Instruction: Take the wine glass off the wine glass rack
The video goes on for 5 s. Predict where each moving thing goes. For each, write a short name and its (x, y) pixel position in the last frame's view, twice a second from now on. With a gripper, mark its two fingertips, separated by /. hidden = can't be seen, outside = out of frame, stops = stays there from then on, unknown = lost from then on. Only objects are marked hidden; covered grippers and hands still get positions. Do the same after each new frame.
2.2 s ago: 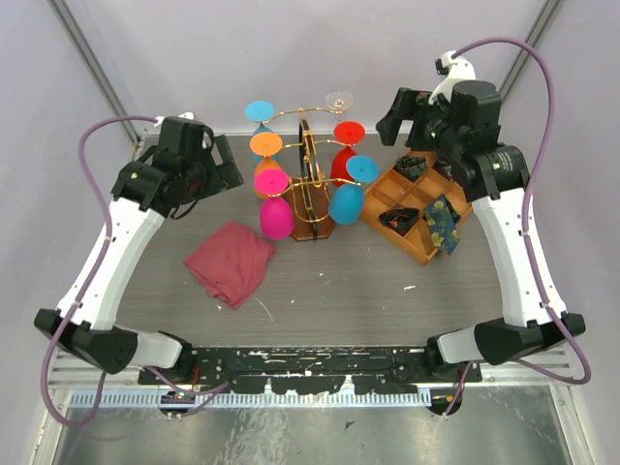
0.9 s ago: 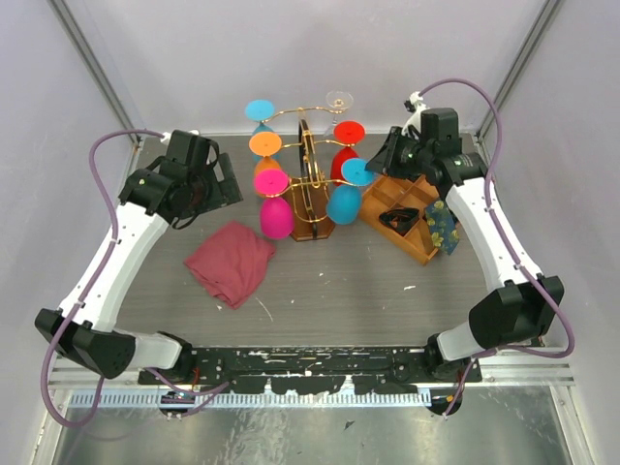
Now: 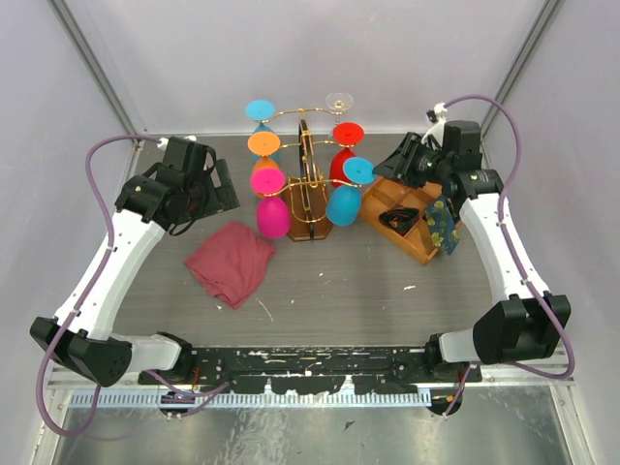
blue wine glass: (348, 196) (346, 196) (357, 192) (368, 187) (365, 189) (358, 179) (356, 171) (361, 164) (370, 153) stops
robot's left gripper: (200, 212)/(235, 202) (200, 212)/(235, 202) (200, 213)/(235, 202) (200, 213)/(235, 202) (200, 218)/(235, 208) (208, 213)/(242, 203) (235, 195)/(262, 183) (265, 175)/(270, 171) (270, 173)/(270, 173) (267, 171)/(267, 171) (259, 179)/(259, 179)
robot's right gripper: (374, 170)/(384, 174) (369, 170)/(374, 175) (372, 168)/(372, 168) (388, 160)/(388, 160) (387, 168)/(387, 168) (369, 157)/(369, 157) (370, 147)/(370, 147) (375, 136)/(375, 136) (386, 130)/(386, 130) (387, 127)/(387, 127) (388, 125)/(388, 125)

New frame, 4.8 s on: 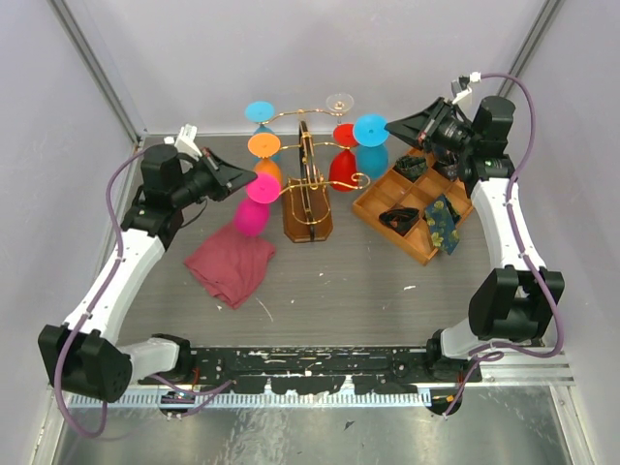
blue wine glass: (371, 150) (373, 148) (382, 125) (398, 146) (414, 167) (426, 190) (426, 229) (416, 256) (427, 273) (437, 281) (431, 279)
pink wine glass: (256, 207) (275, 205) (276, 165) (250, 167) (224, 170) (195, 175) (156, 210) (136, 225) (139, 229) (143, 232) (143, 232)
robot's left gripper: (255, 175)/(255, 175) (268, 172)/(268, 172) (265, 129)/(265, 129) (251, 124)/(251, 124) (226, 117)/(226, 117) (194, 141)/(194, 141) (165, 176)/(165, 176) (148, 187)/(148, 187) (153, 190)/(153, 190) (159, 194)/(159, 194) (161, 194)/(161, 194)
robot's right gripper: (388, 127)/(388, 127) (388, 125)/(388, 125) (399, 103)/(399, 103) (424, 111)/(424, 111) (437, 132)/(437, 132) (410, 171)/(410, 171) (395, 233)/(395, 233) (371, 266)/(371, 266) (389, 271)/(389, 271) (399, 272)/(399, 272) (396, 261)/(396, 261)

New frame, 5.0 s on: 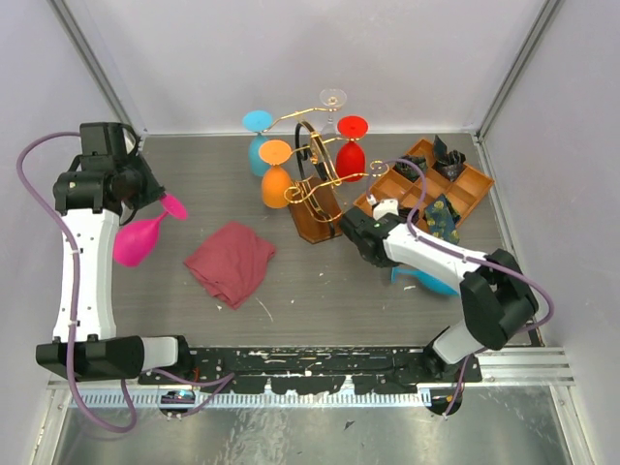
blue wine glass: (430, 279) (420, 290) (432, 301) (436, 291) (436, 288) (426, 305) (420, 312) (427, 305) (438, 286) (442, 262) (437, 246)
pink wine glass: (143, 232) (144, 233) (148, 235) (149, 235) (149, 235) (151, 235) (154, 235) stops
wooden compartment tray: (423, 201) (423, 201) (423, 200) (424, 199) (424, 199) (424, 199) (424, 199) (424, 199) (425, 198) (426, 193) (425, 182)
robot's left gripper: (161, 194)/(161, 194) (162, 194)/(162, 194) (167, 196)/(167, 196) (167, 196)/(167, 196) (167, 196)/(167, 196) (169, 197)/(169, 197) (173, 199)/(173, 199) (177, 199)/(177, 199) stops
robot's right gripper: (396, 260)/(396, 260) (387, 270)/(387, 270) (404, 273)/(404, 273) (422, 249)/(422, 249) (423, 211)/(423, 211) (414, 221)/(432, 229) (377, 278)/(398, 284) (384, 289)/(396, 293) (406, 272)/(407, 272) (417, 259)/(418, 259) (408, 234)/(408, 234)

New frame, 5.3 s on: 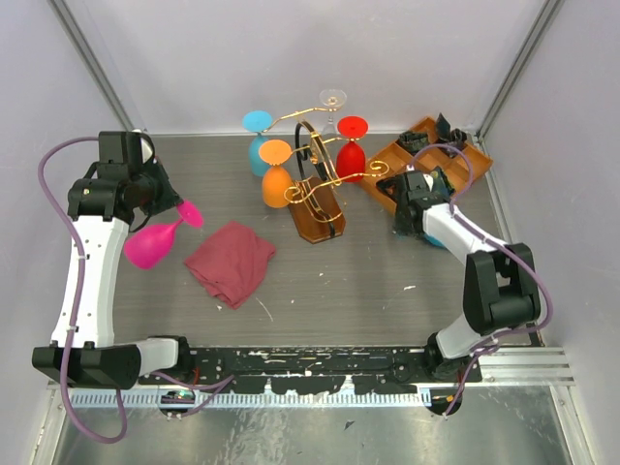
blue wine glass: (434, 235) (491, 235) (522, 249) (523, 248) (520, 245) (515, 244) (511, 241) (505, 239) stops
pink wine glass: (158, 236) (157, 236) (149, 236) (125, 226) (120, 238) (125, 236) (130, 233) (138, 226) (142, 221) (144, 222) (146, 227)
robot's left gripper: (179, 200)/(179, 200) (178, 200)/(178, 200) (171, 201)/(171, 201) (156, 199)/(156, 199) (150, 228)/(150, 228) (153, 234)/(153, 234) (158, 231)/(158, 231) (168, 231)/(168, 231) (171, 232)/(171, 232) (173, 234)/(173, 234) (180, 240)/(180, 240)
robot's right gripper: (402, 232)/(402, 232) (455, 235)/(455, 235) (482, 258)/(482, 258) (483, 259)/(483, 258) (482, 259)/(482, 259) (481, 260)/(482, 260) (476, 261)/(481, 260) (464, 261)/(480, 256) (454, 259)/(484, 252) (429, 244)/(461, 246) (421, 229)/(453, 234)

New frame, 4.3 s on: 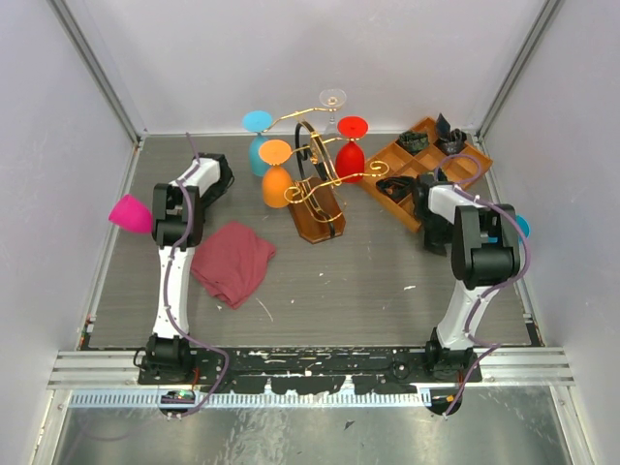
pink wine glass: (142, 220) (145, 225) (146, 229) (135, 233) (132, 228) (133, 228) (150, 202) (177, 148) (207, 114) (239, 130) (242, 127)
robot's left gripper: (171, 232)/(171, 232) (178, 238)/(178, 238) (179, 240)/(179, 240) (157, 224)/(157, 224) (155, 222)/(155, 222) (158, 219)/(158, 219) (148, 191)/(148, 191) (152, 127)/(152, 127) (209, 76)/(209, 76) (229, 151)/(229, 151) (241, 147)/(241, 147)
robot's right gripper: (446, 254)/(477, 251) (422, 239)/(454, 243) (420, 225)/(453, 231) (418, 221)/(451, 227) (418, 213)/(451, 221) (417, 212)/(449, 219) (420, 192)/(455, 199) (359, 172)/(388, 171) (301, 130)/(302, 154) (268, 104)/(254, 144) (258, 98)/(242, 137)

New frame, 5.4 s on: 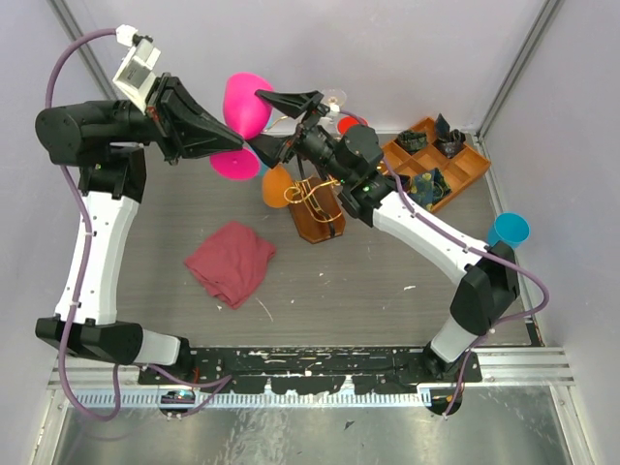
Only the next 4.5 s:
pink wine glass: (243, 120) (253, 124) (353, 105) (419, 181) (462, 214) (457, 204) (459, 195) (483, 202) (504, 218) (517, 236)
robot's left gripper: (245, 140)/(245, 140) (228, 89)/(224, 113) (176, 79)/(167, 65) (178, 112)/(176, 92) (184, 130)/(185, 109) (186, 134)/(188, 113) (195, 135)/(197, 116) (197, 137)/(200, 118) (199, 141)/(203, 122) (201, 144)/(205, 124)
robot's right gripper: (253, 96)/(238, 132) (253, 102)/(244, 135) (352, 86)/(369, 104) (432, 181)/(466, 193) (457, 201)/(485, 217) (444, 197)/(473, 210) (446, 186)/(475, 199) (445, 180)/(474, 191) (464, 134)/(494, 148) (488, 173)/(519, 178)

